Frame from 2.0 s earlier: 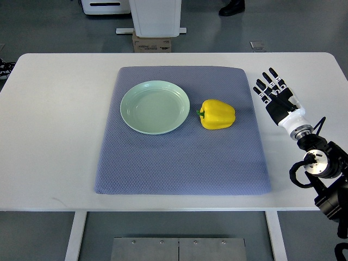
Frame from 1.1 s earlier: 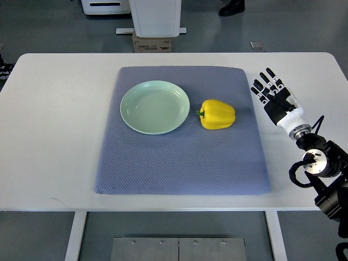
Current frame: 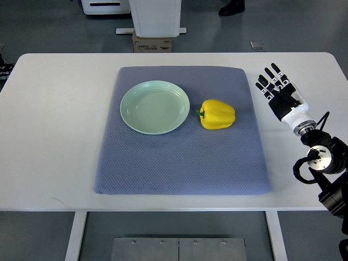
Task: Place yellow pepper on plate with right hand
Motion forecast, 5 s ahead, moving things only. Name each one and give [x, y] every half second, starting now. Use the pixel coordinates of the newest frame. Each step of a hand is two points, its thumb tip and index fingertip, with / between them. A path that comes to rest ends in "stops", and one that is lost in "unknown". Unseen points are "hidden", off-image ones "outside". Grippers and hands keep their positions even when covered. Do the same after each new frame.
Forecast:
right robot hand: [273, 91]/[272, 64] [276, 89]/[277, 63] [273, 90]/[275, 63] [256, 89]/[264, 58] [236, 91]/[247, 54] [226, 105]/[225, 61] [221, 117]/[212, 71] [216, 126]/[205, 83] [214, 130]/[202, 90] [215, 129]/[204, 95] [214, 128]/[204, 99]

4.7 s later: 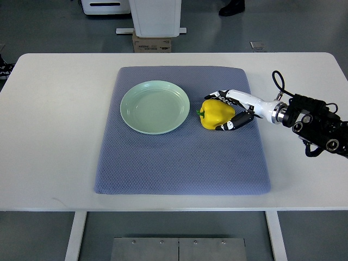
yellow bell pepper: [217, 114] [216, 115] [214, 102] [196, 90] [178, 91] [165, 94] [168, 100] [164, 108] [162, 112] [163, 115] [163, 116]
right robot hand: [216, 128]/[205, 97] [213, 128]/[204, 100] [210, 114]/[202, 86] [191, 102]/[185, 74] [172, 102]/[166, 74] [158, 105]/[152, 77] [161, 111]/[157, 83] [158, 119]/[152, 92] [157, 124]/[150, 97] [158, 126]/[150, 88] [175, 111]/[174, 72]

